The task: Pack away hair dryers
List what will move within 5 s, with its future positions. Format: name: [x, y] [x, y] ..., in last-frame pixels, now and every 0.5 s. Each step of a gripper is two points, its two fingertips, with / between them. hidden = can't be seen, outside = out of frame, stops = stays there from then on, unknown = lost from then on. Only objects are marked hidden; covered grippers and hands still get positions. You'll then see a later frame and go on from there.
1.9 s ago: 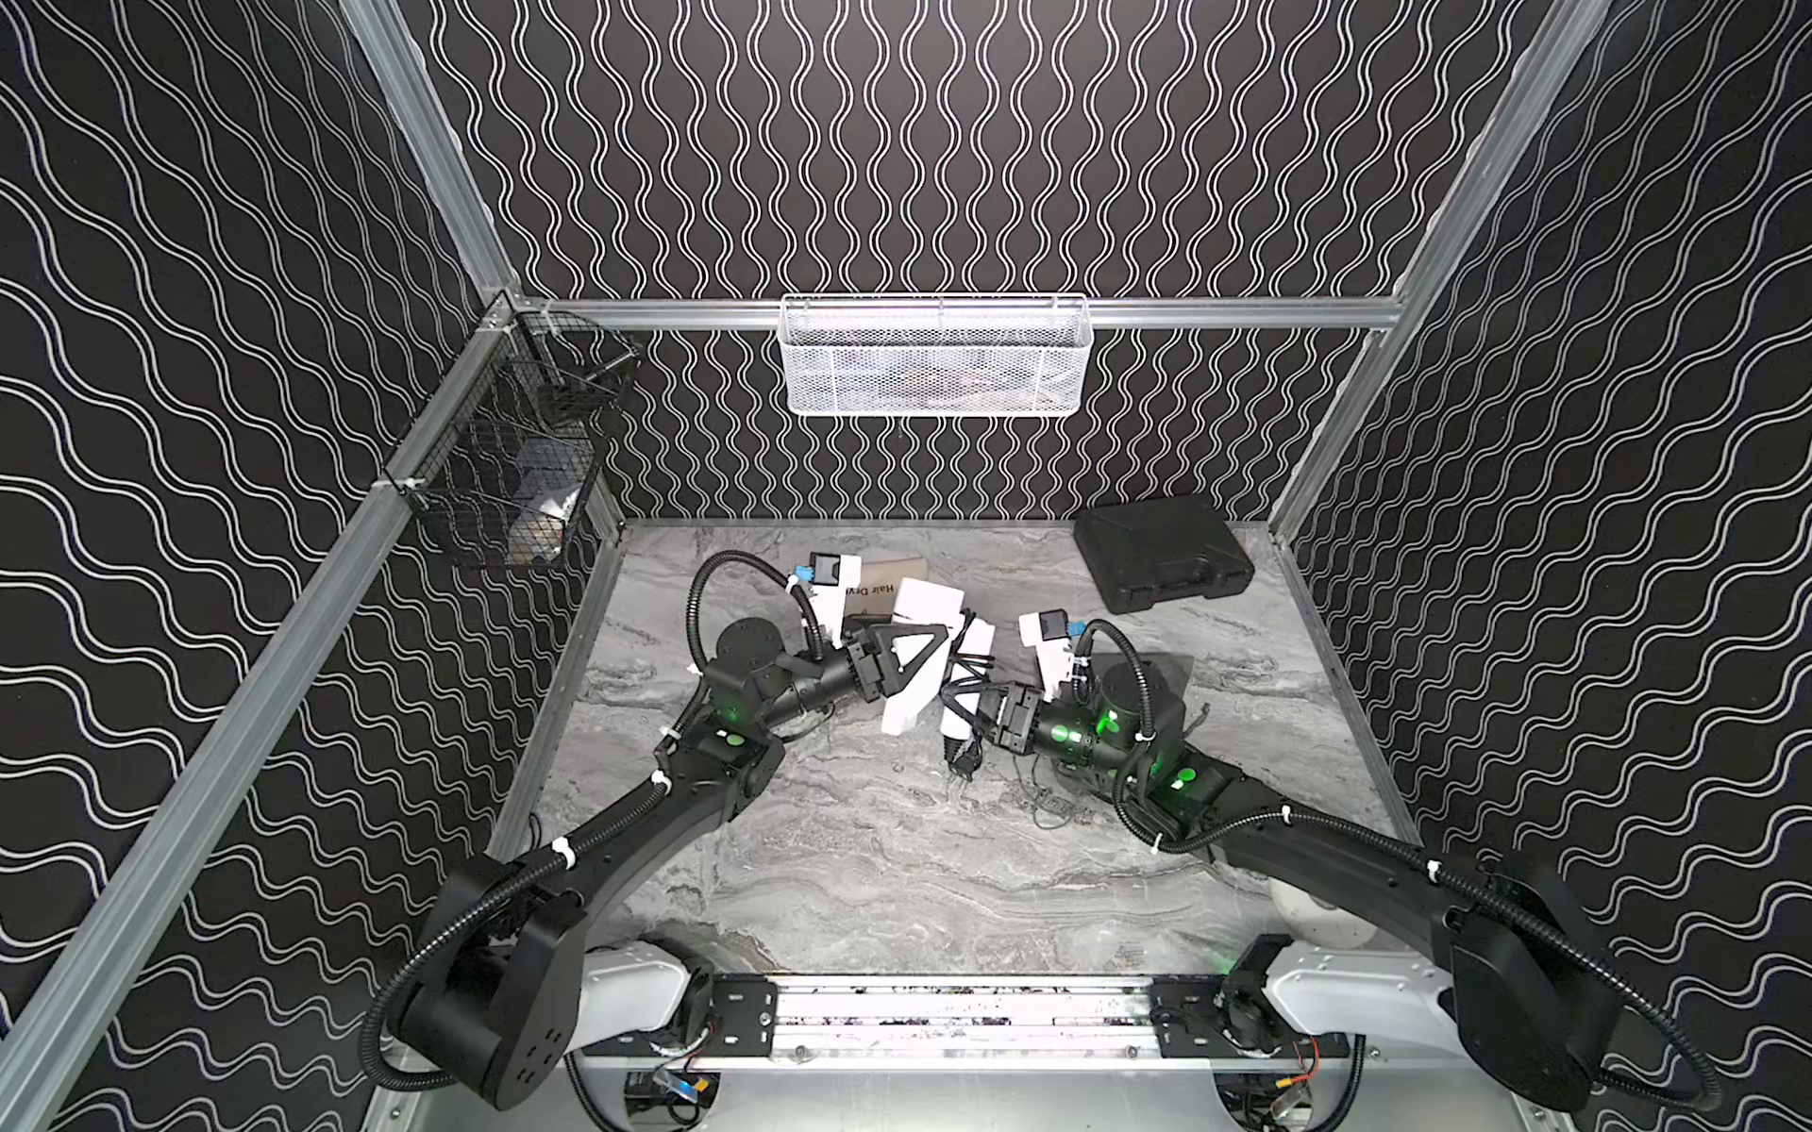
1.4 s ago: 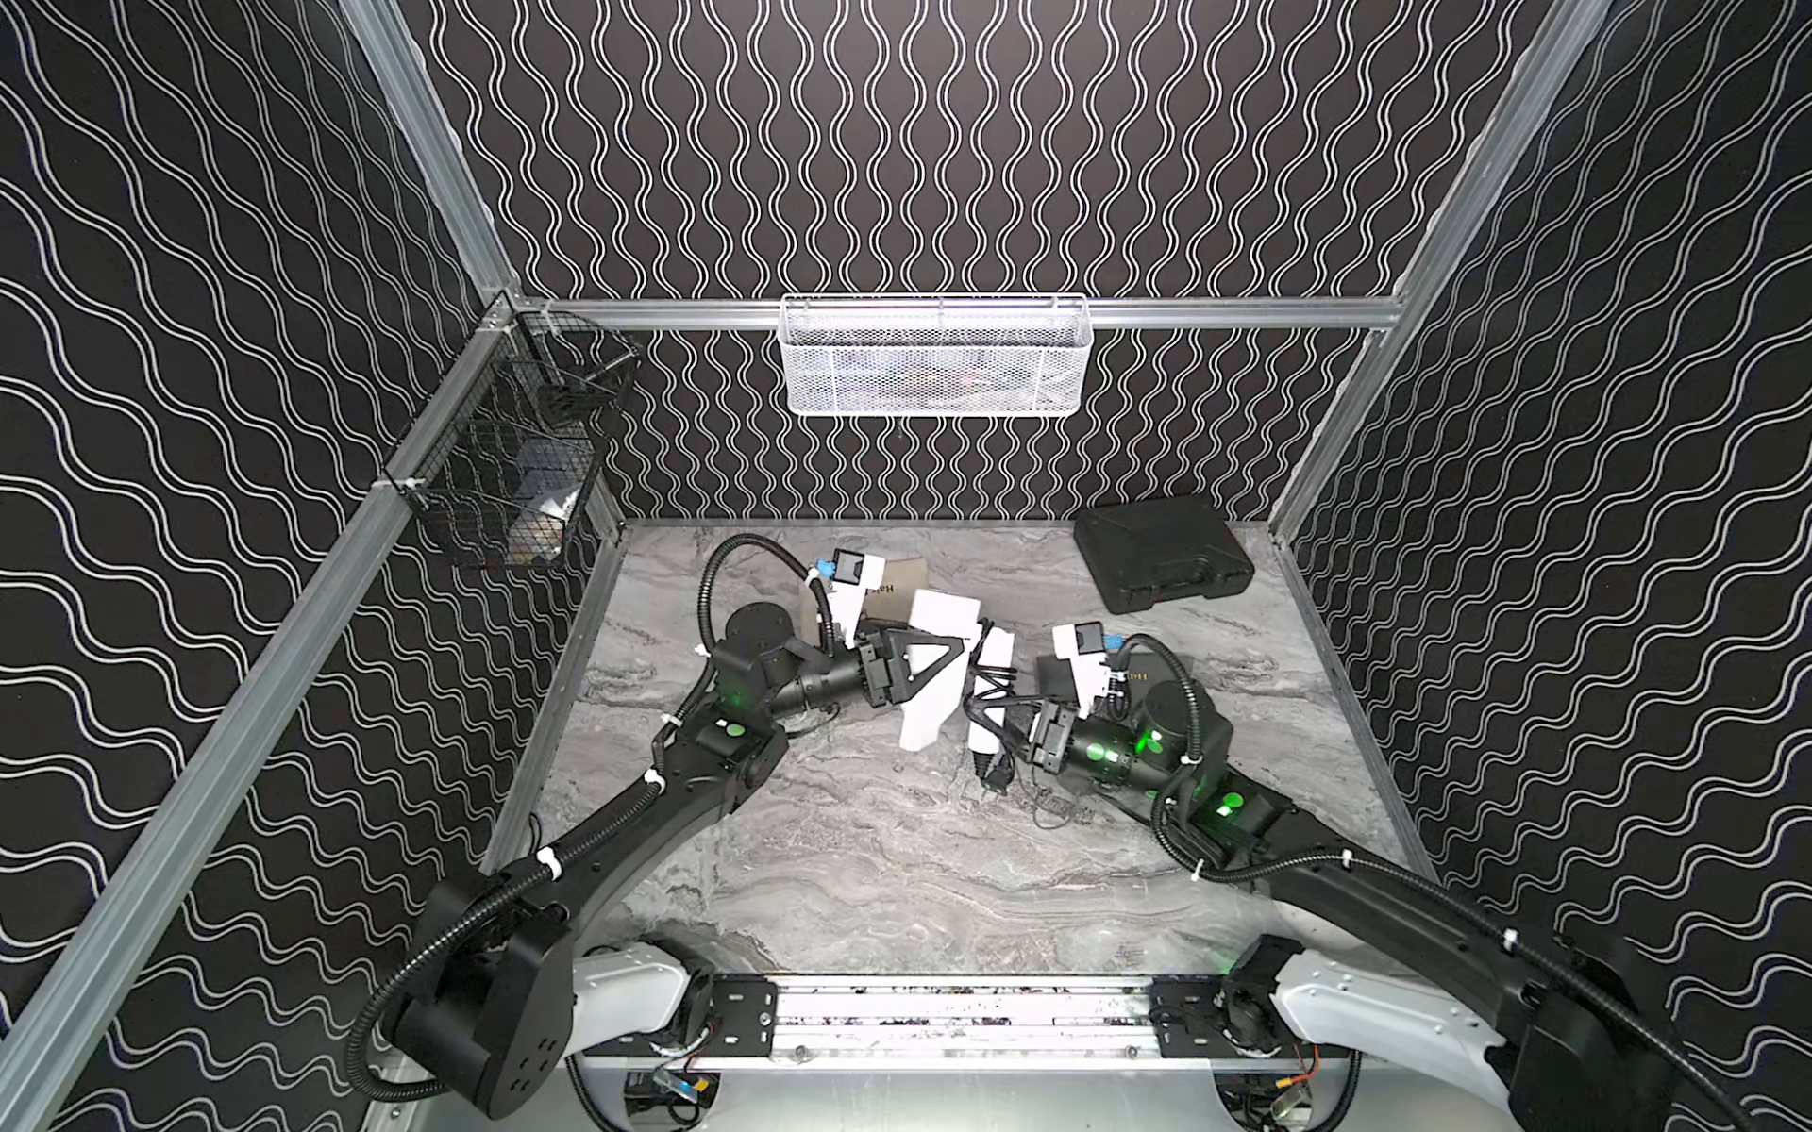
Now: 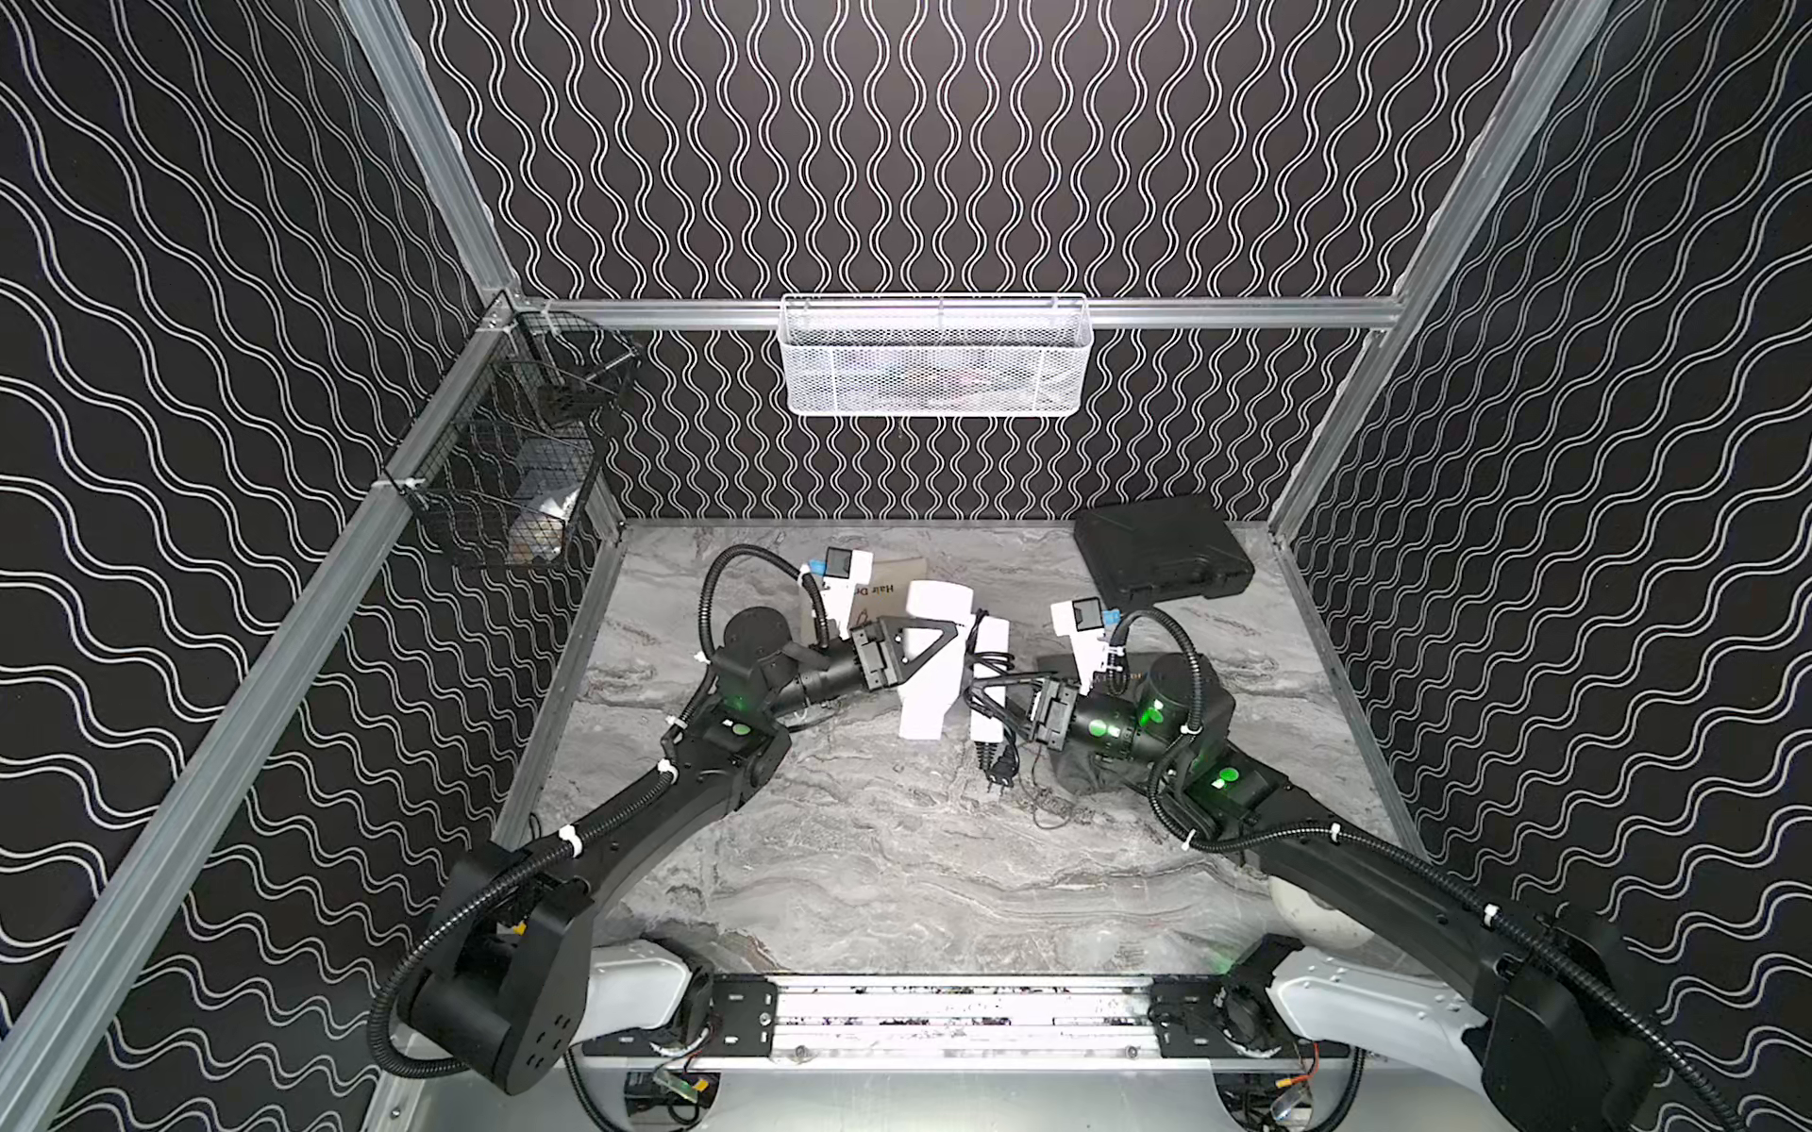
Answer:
white hair dryer with black cord: [951, 662] [951, 657] [988, 674] [1003, 697] [1019, 721] [1029, 749] [1033, 765] [1038, 767] stops
beige drawstring bag: [875, 625] [875, 625] [875, 625] [875, 625] [875, 625] [875, 625] [882, 628] [899, 649] [905, 672] stops
robot's left gripper: [940, 631]/[954, 629] [945, 628]/[960, 626] [946, 651]/[970, 652] [912, 650]/[957, 655] [848, 660]/[882, 658] [839, 660]/[870, 660] [848, 676]/[869, 676] [879, 706]/[902, 705] [887, 705]/[922, 710] [869, 720]/[905, 740] [878, 732]/[906, 752]
robot's right gripper: [973, 686]/[983, 683] [971, 684]/[979, 683] [1017, 679]/[1022, 682] [1031, 685]/[1036, 694] [1041, 710]/[1048, 723] [1049, 752]/[1059, 765] [1051, 766]/[1061, 779] [1055, 771]/[1066, 785] stops

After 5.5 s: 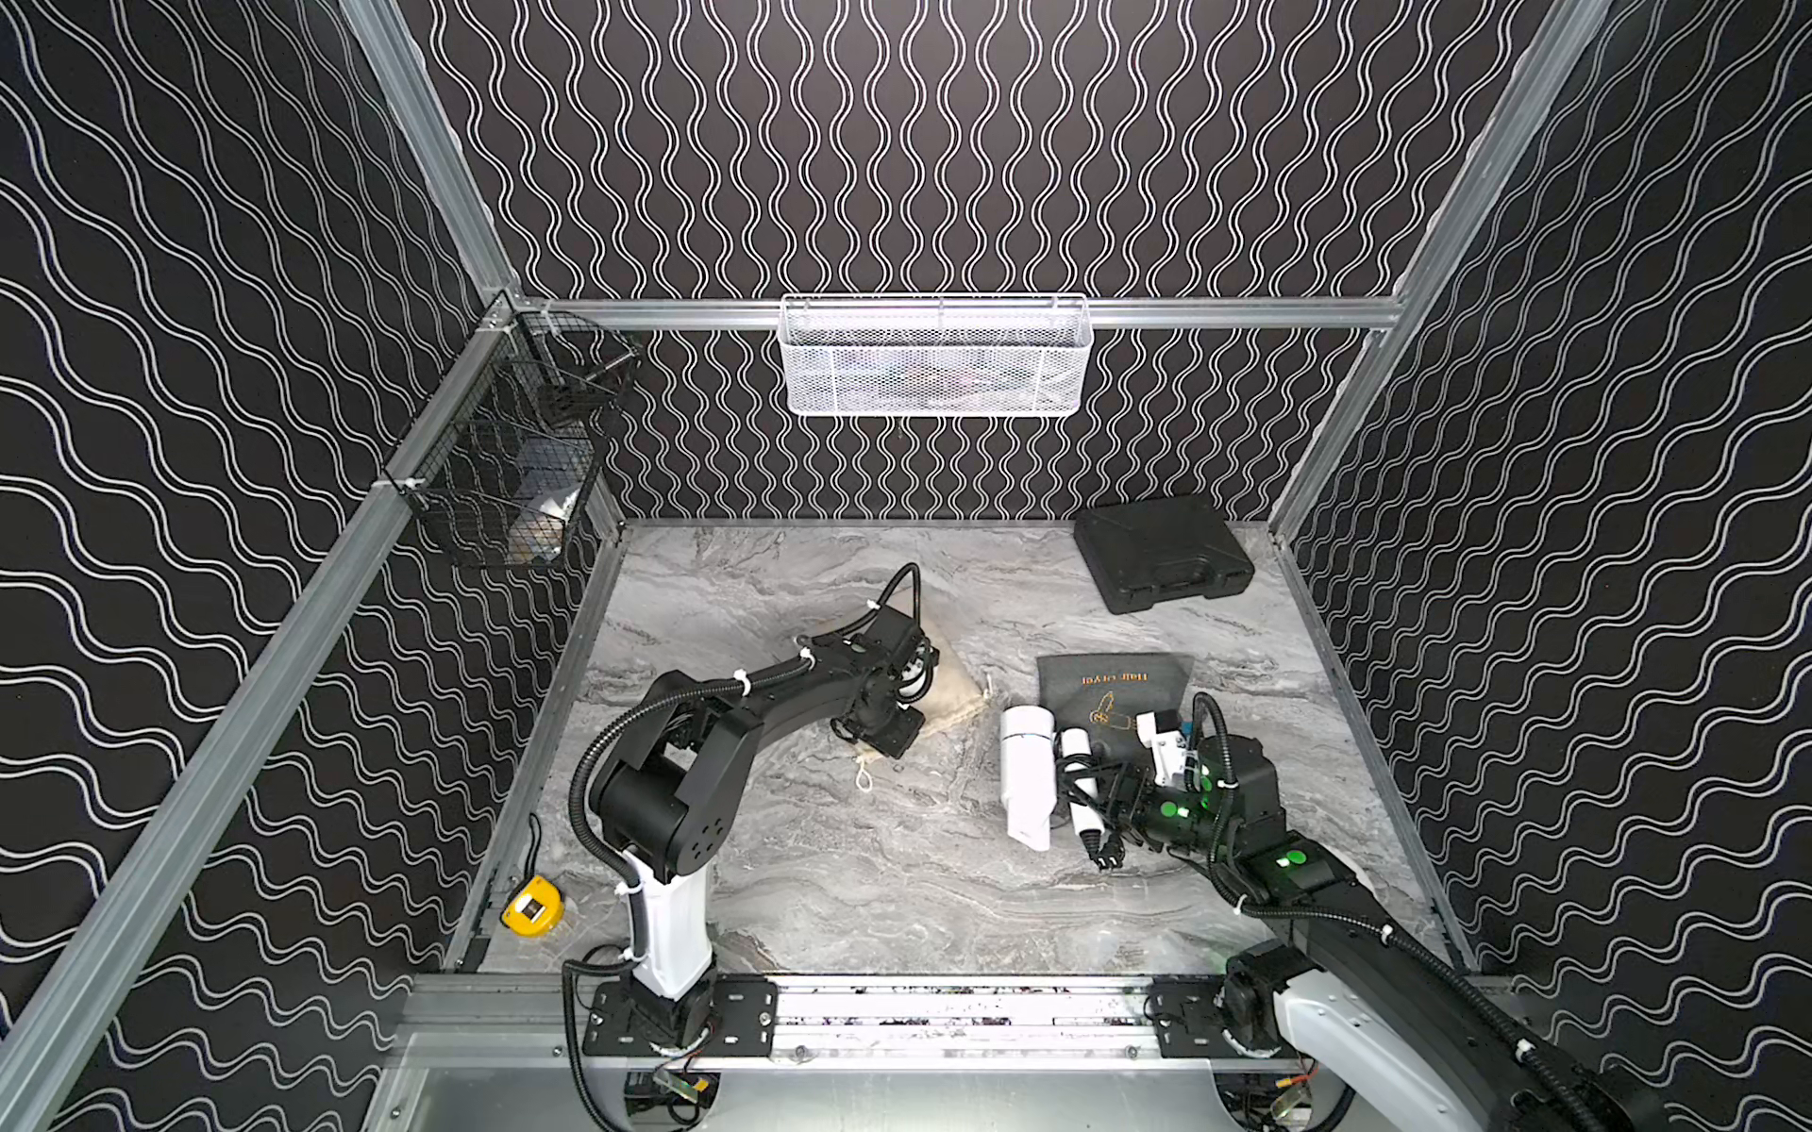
white hair dryer with black cord: [1048, 778] [1048, 785] [1032, 798] [1015, 808] [1011, 802] [1013, 794] [1016, 786] [1020, 779] [1022, 771] stops
beige drawstring bag: [915, 682] [922, 696] [941, 705] [963, 710] [977, 713] [984, 724] [989, 733] [993, 739] stops
robot's left gripper: [893, 738]/[902, 744] [907, 738]/[909, 740] [927, 716]/[929, 717] [955, 716]/[957, 718] [982, 721]/[984, 723] [1000, 736]/[1002, 738] [996, 755]/[998, 757] [997, 776]/[999, 778] [1012, 781]/[1014, 783] [1030, 781]/[1032, 783] [1041, 778]/[1043, 780]
robot's right gripper: [1066, 779]/[1078, 792] [1064, 783]/[1078, 794] [1049, 802]/[1067, 807] [1026, 806]/[1048, 804] [1013, 798]/[1038, 794] [1016, 792]/[1040, 791] [1033, 774]/[1052, 781] [1034, 760]/[1050, 771] [1030, 743]/[1043, 756] [1029, 736]/[1043, 747] [1017, 728]/[1029, 739]

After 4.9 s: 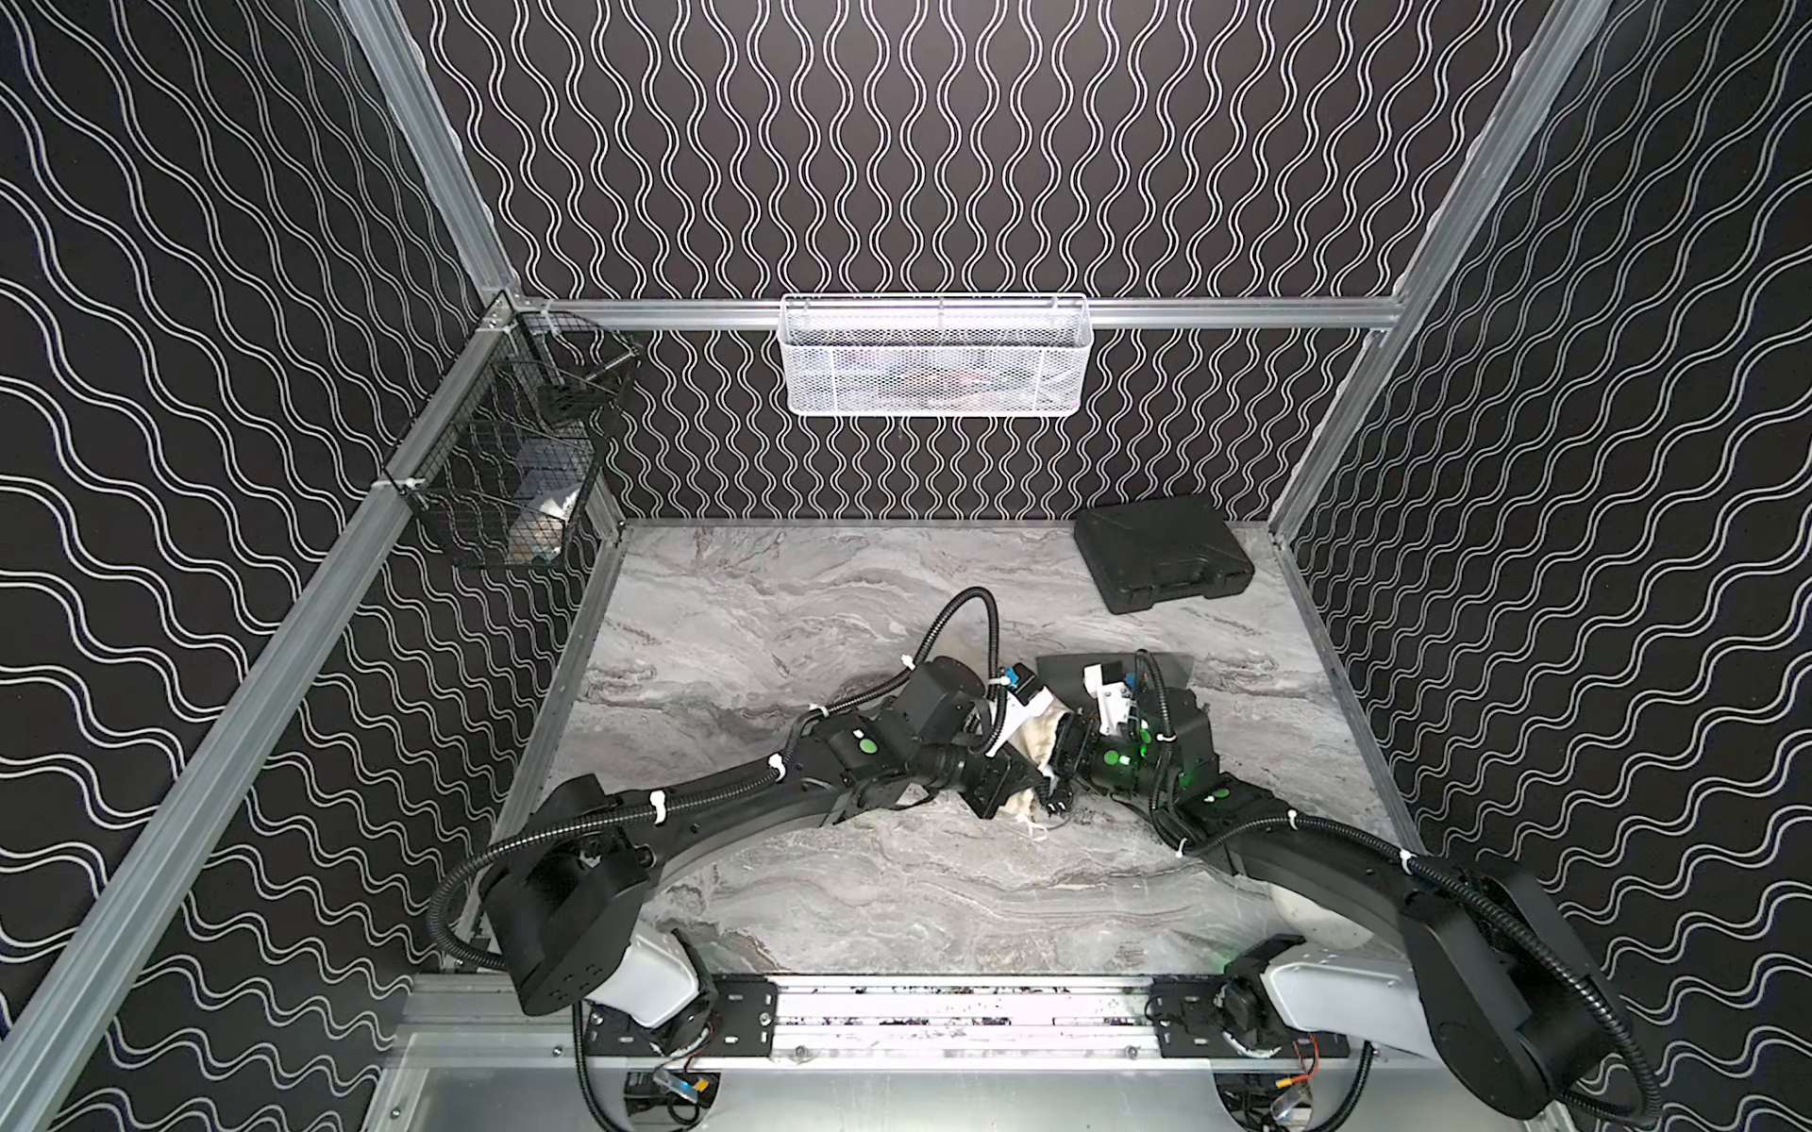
white hair dryer with black cord: [1022, 761] [1019, 756] [1016, 750] [1014, 745] hidden hidden hidden hidden hidden [982, 735] [982, 730]
robot's left gripper: [1039, 778]/[1040, 779] [1037, 783]/[1039, 784] [1036, 762]/[1038, 763] [1030, 761]/[1031, 762] [1039, 765]/[1041, 767] [1049, 779]/[1050, 781] [1055, 765]/[1057, 766] [1022, 744]/[1024, 746] [1004, 737]/[1005, 738] [976, 730]/[978, 730] [967, 728]/[969, 729]
robot's right gripper: [1017, 730]/[1030, 741] [1007, 725]/[1017, 735] [1005, 726]/[1014, 732] [1004, 720]/[1011, 728] [1005, 708]/[1013, 720] [1001, 690]/[1009, 706] [997, 703]/[1006, 719] [994, 716]/[1006, 731] [987, 711]/[1007, 736] [993, 714]/[1026, 749] [1028, 710]/[1061, 745]

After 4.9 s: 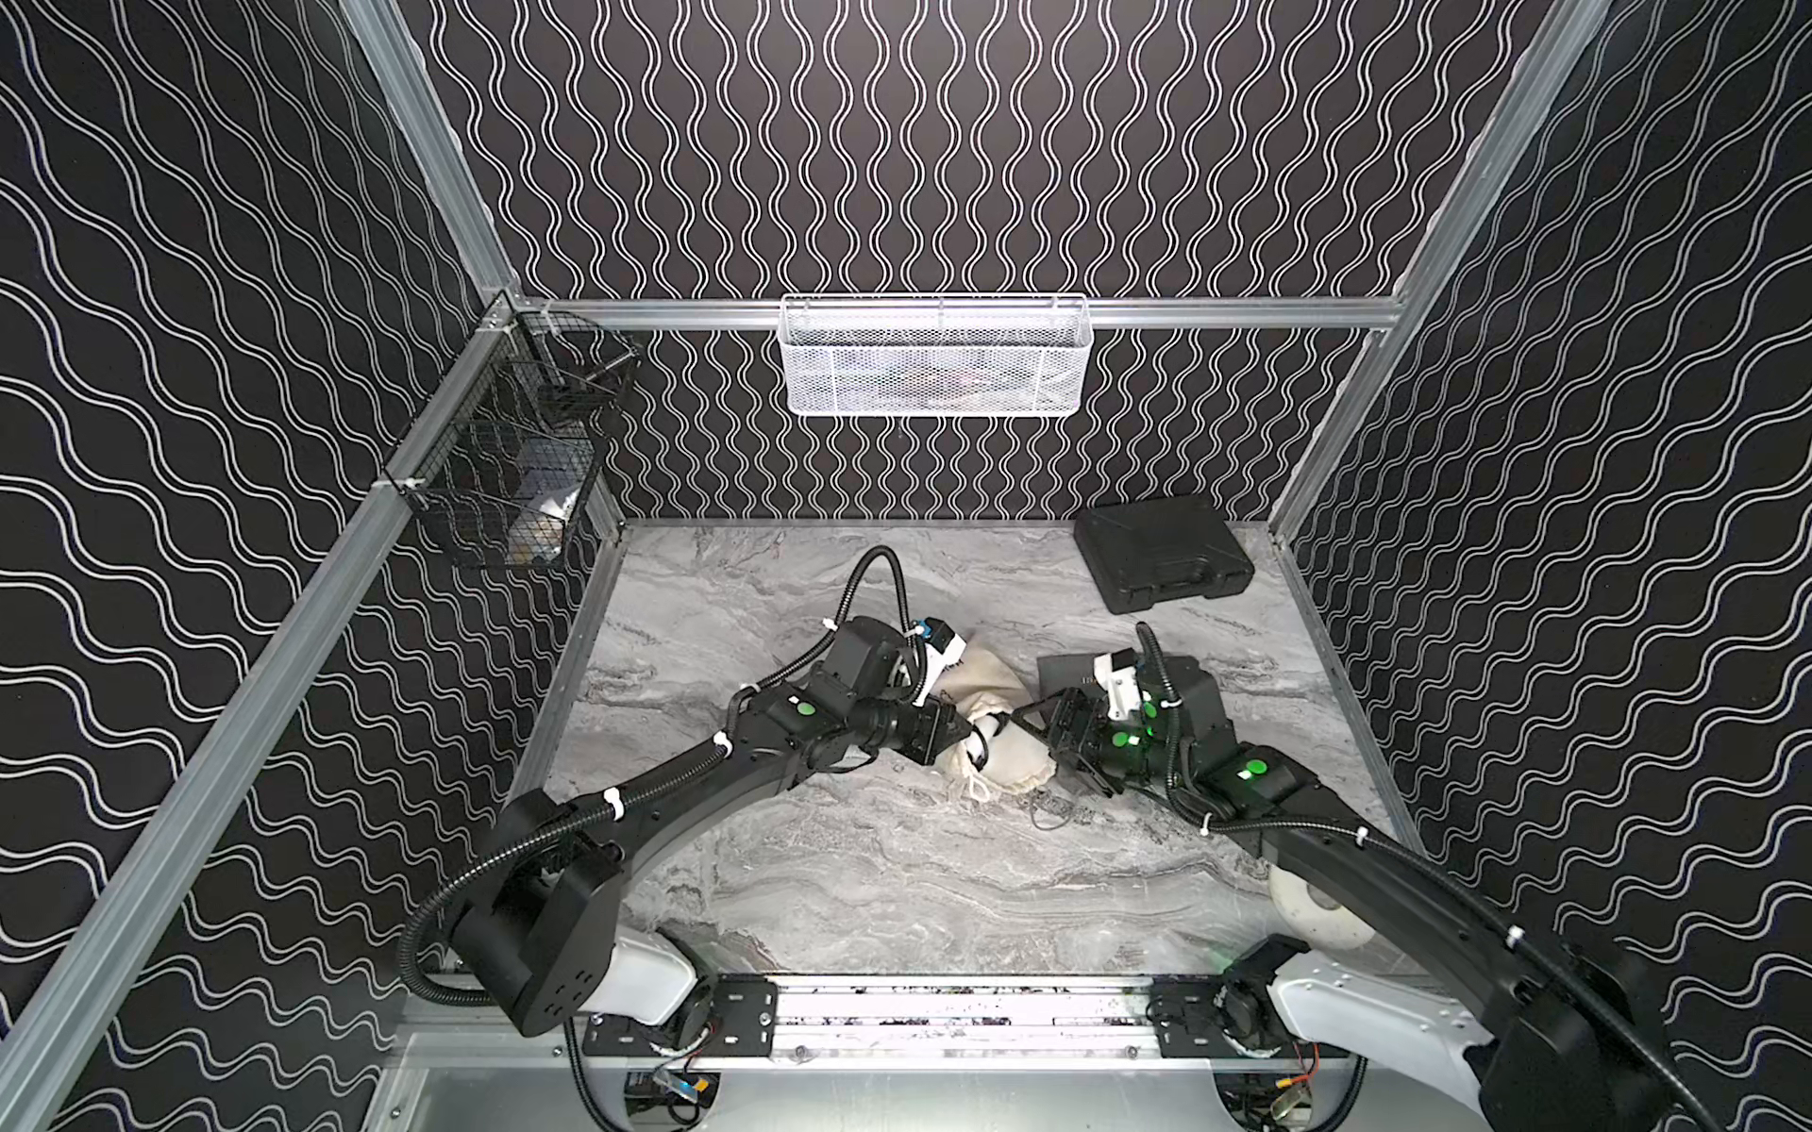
robot's left gripper: [968, 728]/[969, 729] [964, 730]/[965, 731] [963, 735]/[964, 736] [965, 732]/[967, 733] [964, 733]/[966, 734] [963, 740]/[965, 741] [921, 734]/[969, 761] [924, 827]/[958, 849] [937, 848]/[972, 871] [957, 849]/[980, 863] [962, 850]/[964, 851]
robot's right gripper: [1015, 716]/[1049, 751] [1052, 716]/[1084, 756] [1048, 721]/[1068, 759] [1043, 722]/[1056, 751] [1047, 722]/[1050, 730] [1053, 717]/[1054, 719] [1063, 718]/[1064, 720] stops

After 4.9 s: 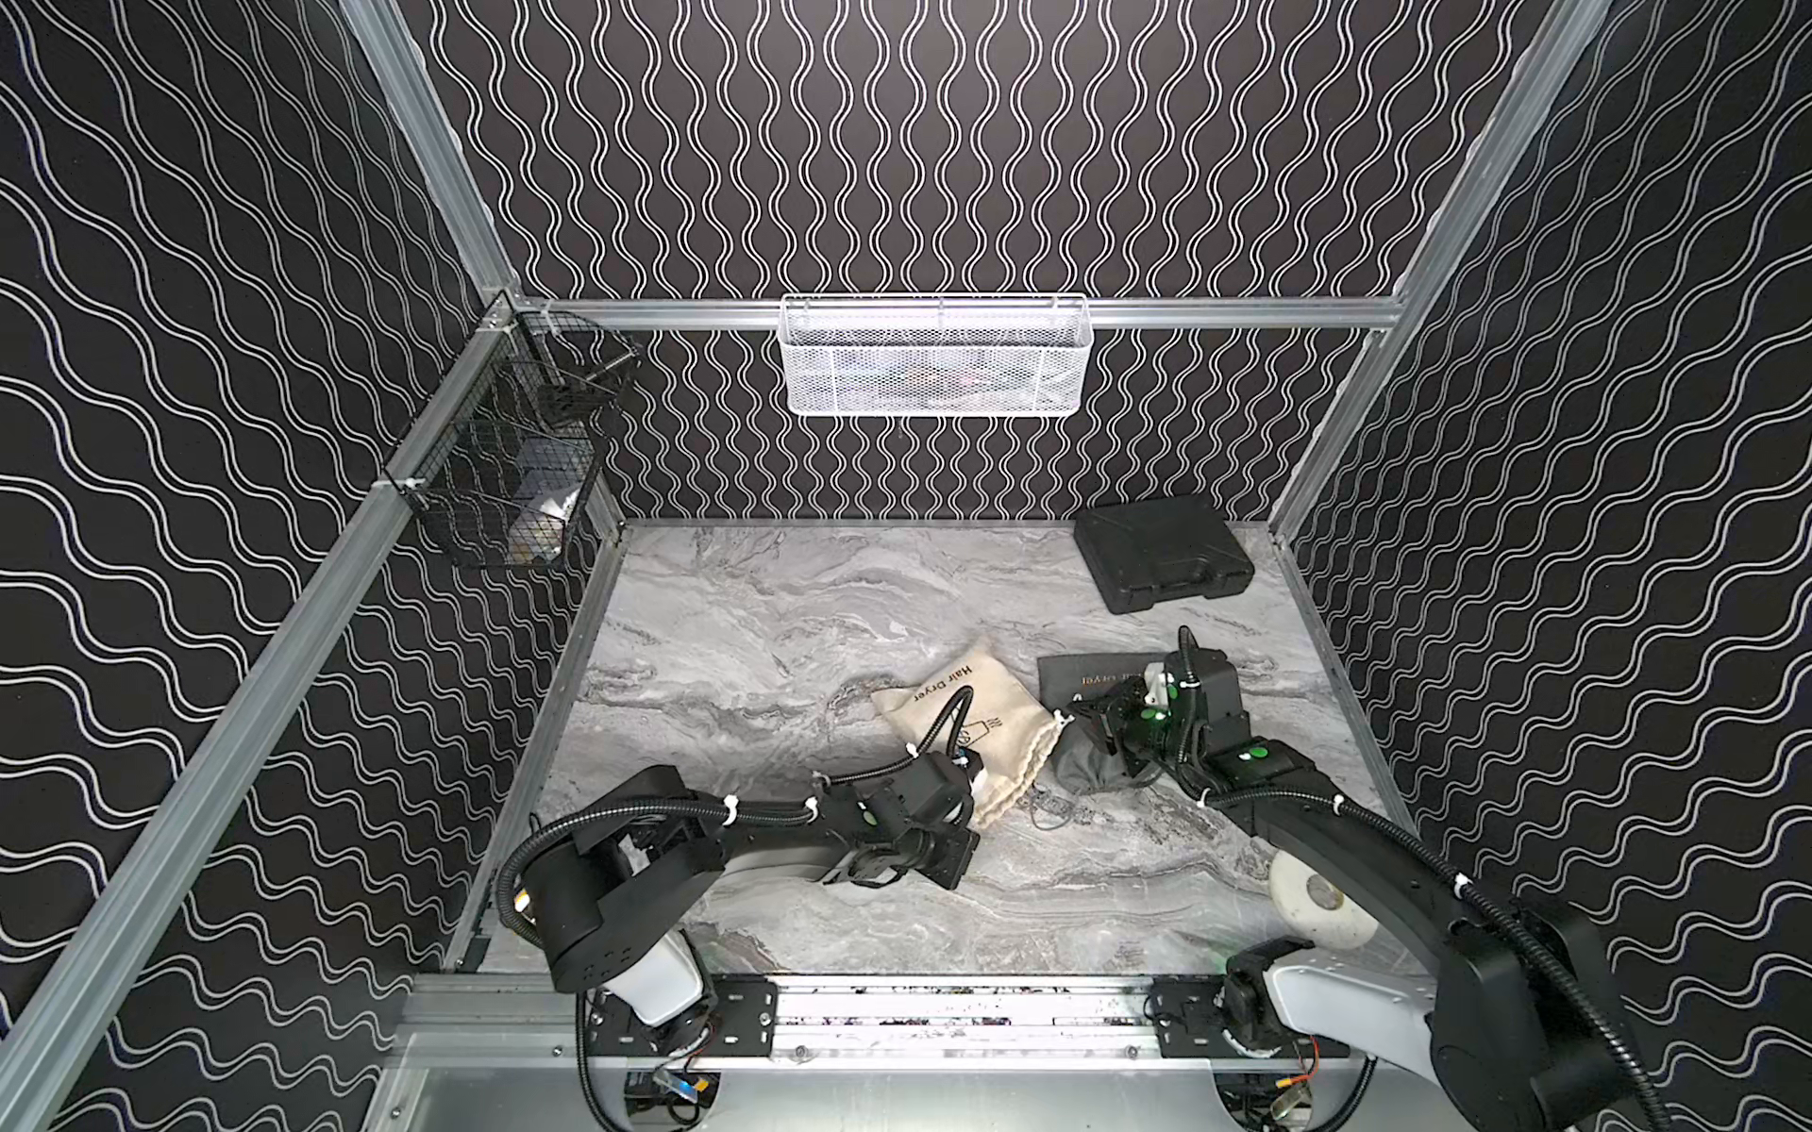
beige drawstring bag: [971, 730] [982, 726] [969, 704] [957, 685] [959, 683] [956, 694] stops
robot's left gripper: [967, 852]/[968, 853] [951, 834]/[953, 835] [894, 750]/[897, 751] [826, 712]/[828, 712] [769, 696]/[771, 695] [763, 696]/[765, 695] [830, 705]/[832, 704] [814, 715]/[863, 711] [765, 710]/[838, 708] [743, 685]/[820, 686] [741, 670]/[816, 681]
robot's right gripper: [1069, 708]/[1070, 710] [1081, 699]/[1081, 701] [1099, 680]/[1100, 682] [1128, 690]/[1128, 692] [1138, 698]/[1139, 700] [1132, 704]/[1132, 706] [1069, 680]/[1070, 681] [1035, 660]/[1063, 696] [1062, 639]/[1111, 674] [1173, 682]/[1249, 699] [1174, 692]/[1240, 712]

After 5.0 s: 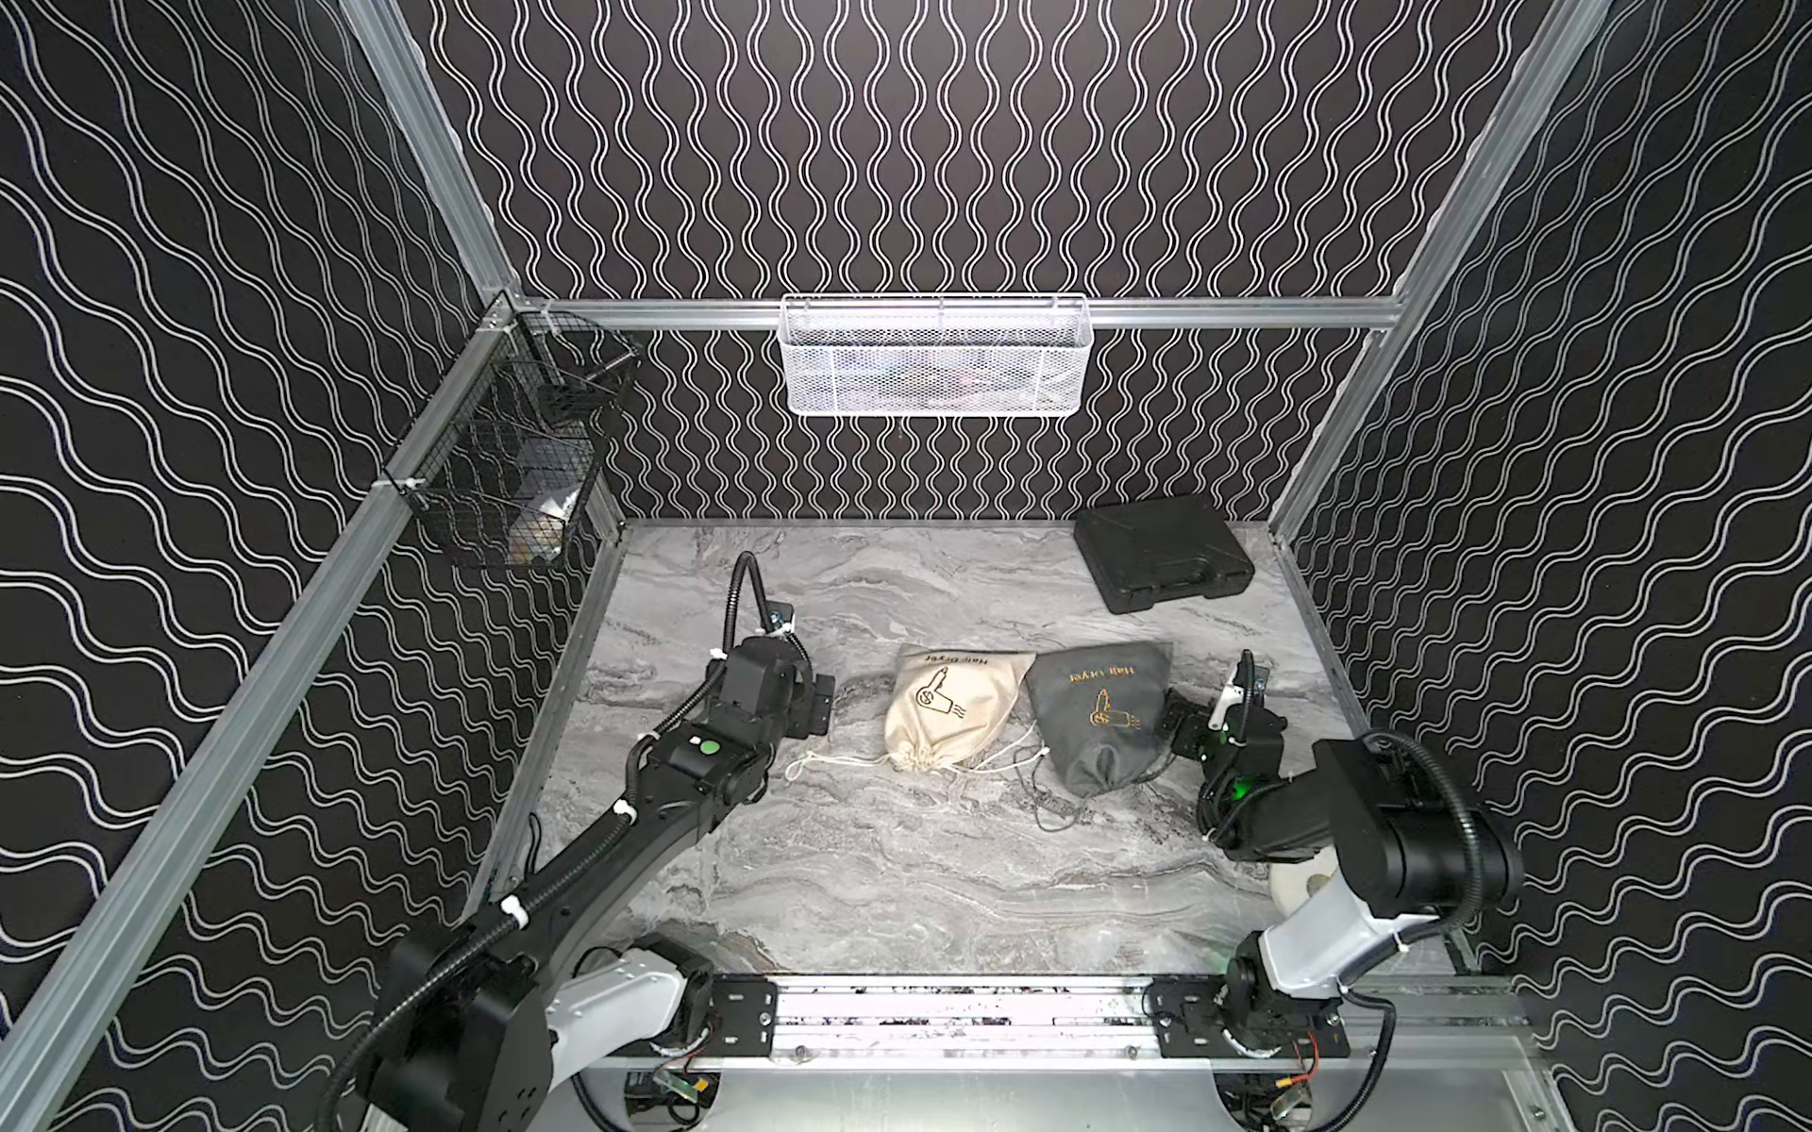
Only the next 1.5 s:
robot's left gripper: [740, 668]/[816, 679] [708, 696]/[776, 697] [723, 690]/[788, 694] [723, 678]/[789, 682]

